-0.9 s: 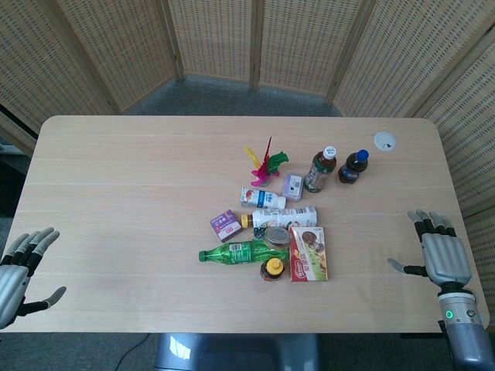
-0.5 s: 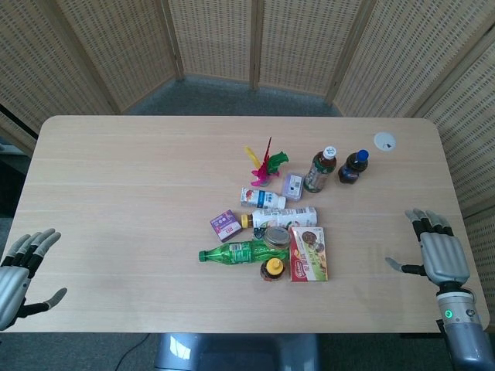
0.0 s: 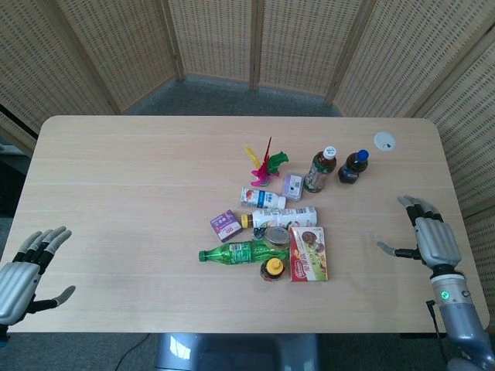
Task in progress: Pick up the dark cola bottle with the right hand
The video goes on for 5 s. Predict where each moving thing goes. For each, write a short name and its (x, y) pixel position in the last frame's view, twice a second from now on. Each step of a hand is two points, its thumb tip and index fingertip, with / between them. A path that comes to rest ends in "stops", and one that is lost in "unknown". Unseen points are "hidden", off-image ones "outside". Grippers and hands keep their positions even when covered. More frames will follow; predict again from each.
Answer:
dark cola bottle with blue cap: (353, 168) (353, 168) (353, 168) (353, 168) (354, 170) (357, 174) (361, 187) (358, 202) (359, 202) (360, 202) (364, 200)
left robot hand: (74, 287)/(70, 232) (85, 284)/(84, 229) (88, 282)/(87, 227) (86, 281)/(86, 227) (88, 281)/(87, 226) (87, 281)/(86, 226) (86, 281)/(85, 227) (86, 282)/(84, 228) (80, 284)/(78, 230) (77, 284)/(74, 231) (75, 284)/(71, 230)
right robot hand: (378, 243)/(398, 198) (367, 209)/(384, 165) (349, 193)/(359, 149) (339, 189)/(348, 149) (342, 195)/(351, 154) (350, 206)/(358, 165) (355, 213)/(365, 172) (361, 216)/(372, 174) (357, 213)/(365, 172) (355, 212)/(363, 174) (358, 212)/(366, 179)

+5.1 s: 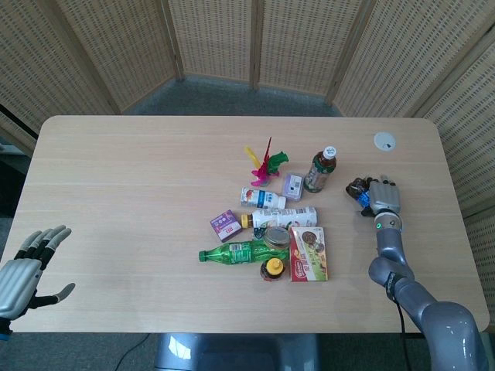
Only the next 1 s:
dark cola bottle with blue cap: (366, 199) (370, 201) (367, 185)
right robot hand: (359, 212)/(367, 179) (362, 207)/(371, 182) (353, 192)/(365, 164)

